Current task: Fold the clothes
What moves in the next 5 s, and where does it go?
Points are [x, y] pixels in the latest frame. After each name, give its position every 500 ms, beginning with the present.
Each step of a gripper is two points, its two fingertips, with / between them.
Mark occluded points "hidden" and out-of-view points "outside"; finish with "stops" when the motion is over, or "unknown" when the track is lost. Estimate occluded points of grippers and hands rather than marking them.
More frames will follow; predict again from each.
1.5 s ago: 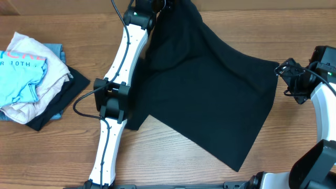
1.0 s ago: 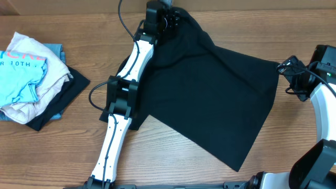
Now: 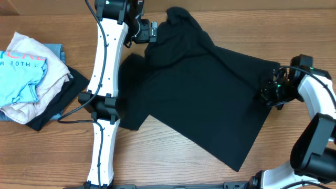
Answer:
black t-shirt: [204, 90] [204, 85] [205, 80] [205, 77] [205, 77] [206, 78] [211, 81] [215, 84] stops
robot's left gripper: [129, 42]/[154, 40] [130, 53]/[154, 51] [128, 51]/[153, 49] [113, 42]/[141, 38] [117, 82]/[144, 79] [124, 110]/[147, 105] [126, 134]/[148, 129] [134, 154]/[153, 152] [145, 70]/[172, 69] [138, 43]/[154, 42] [131, 51]/[147, 51]
robot's right gripper: [253, 98]/[253, 99] [258, 93]/[258, 93] [265, 62]/[266, 63] [276, 49]/[288, 57] [264, 101]/[265, 101] [257, 121]/[257, 121] [275, 124]/[275, 125] [284, 120]/[288, 126] [292, 87]/[306, 109] stops

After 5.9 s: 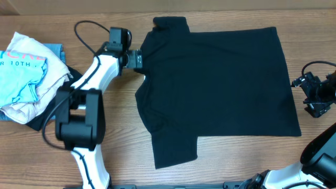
black t-shirt: [212, 86] [212, 86] [212, 86] [213, 86] [214, 87] [215, 88] [219, 90] stops
robot's left gripper: [113, 59]/[136, 58] [116, 59]/[139, 55] [120, 58]/[143, 54] [120, 58]/[143, 54] [121, 64]/[143, 59] [127, 68]/[148, 64] [126, 58]/[152, 55] [165, 97]/[191, 102] [158, 138]/[182, 150] [161, 164]/[184, 176] [170, 168]/[180, 172]
robot's right gripper: [292, 86]/[306, 108] [290, 78]/[303, 100] [284, 117]/[284, 117] [302, 121]/[302, 121] [294, 115]/[294, 115] [301, 121]/[301, 121] [312, 110]/[319, 125] [300, 124]/[307, 141] [303, 125]/[307, 137] stops

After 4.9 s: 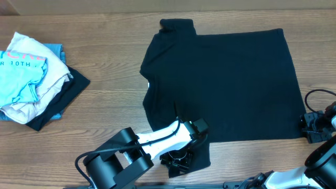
black t-shirt: [219, 90] [218, 84] [217, 78] [217, 72] [217, 69] stops
robot's left gripper: [169, 168]/[180, 172] [171, 171]/[171, 171] [170, 135]/[170, 135] [156, 83]/[156, 83] [162, 71]/[162, 71] [159, 68]/[159, 68] [149, 61]/[171, 69] [159, 57]/[164, 58] [164, 73]/[164, 73] stops
robot's right gripper: [302, 124]/[307, 137] [303, 128]/[303, 129] [302, 113]/[302, 113] [306, 88]/[306, 88] [297, 70]/[297, 70] [291, 69]/[292, 69] [282, 54]/[298, 68] [282, 73]/[283, 73] [268, 83]/[268, 83] [269, 80]/[269, 80] [271, 69]/[271, 69]

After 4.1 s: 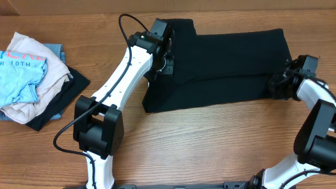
black t-shirt: [216, 68] [216, 68] [216, 68] [216, 68] [216, 68] [216, 68] [216, 68] [216, 68] [214, 72] [199, 83] [192, 87]
robot's left gripper: [164, 73]/[165, 73] [164, 72]/[165, 72] [164, 72]/[166, 72] [160, 81]/[161, 81] [164, 99]/[164, 99] [145, 98]/[145, 98] [150, 79]/[150, 79] [159, 90]/[159, 90] [151, 106]/[151, 106] [132, 122]/[133, 122] [106, 125]/[106, 125]
robot's right gripper: [267, 84]/[267, 84] [270, 78]/[270, 78] [274, 61]/[274, 61] [291, 64]/[291, 64] [285, 80]/[286, 81] [288, 82]/[288, 83] [287, 84]/[287, 84] [284, 85]/[284, 86] [279, 94]/[279, 94] [259, 109]/[259, 109] [253, 120]/[253, 121]

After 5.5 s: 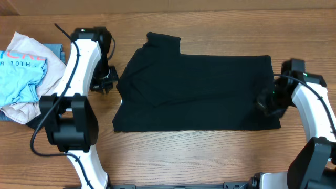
robot's left gripper: [104, 94]/[106, 94] [108, 78]/[127, 71] [88, 71]/[110, 59] [88, 71]/[110, 59] [84, 48]/[105, 37] stops
robot's right gripper: [255, 108]/[255, 108] [177, 88]/[188, 81] [155, 103]/[163, 93] [157, 106]/[166, 93] [153, 106]/[160, 95] [152, 108]/[158, 98] [154, 108]/[159, 101] [157, 100]/[157, 100] [163, 84]/[167, 79] [180, 59]/[196, 53] [260, 46]/[275, 50]

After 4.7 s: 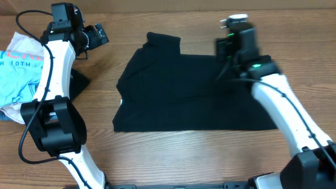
robot's left gripper: [84, 48]/[105, 37] [84, 48]/[105, 37] [84, 48]/[105, 37] [84, 48]/[105, 37] [84, 48]/[105, 37] [87, 40]/[107, 29] [153, 29]/[169, 27] [134, 41]/[146, 35] [141, 41]/[151, 35] [151, 38]/[154, 37] [147, 37]/[147, 37]
robot's right gripper: [221, 43]/[239, 42] [265, 54]/[282, 60] [255, 58]/[272, 64] [259, 60]/[268, 62] [263, 62]/[267, 63] [264, 62]/[265, 62] stops

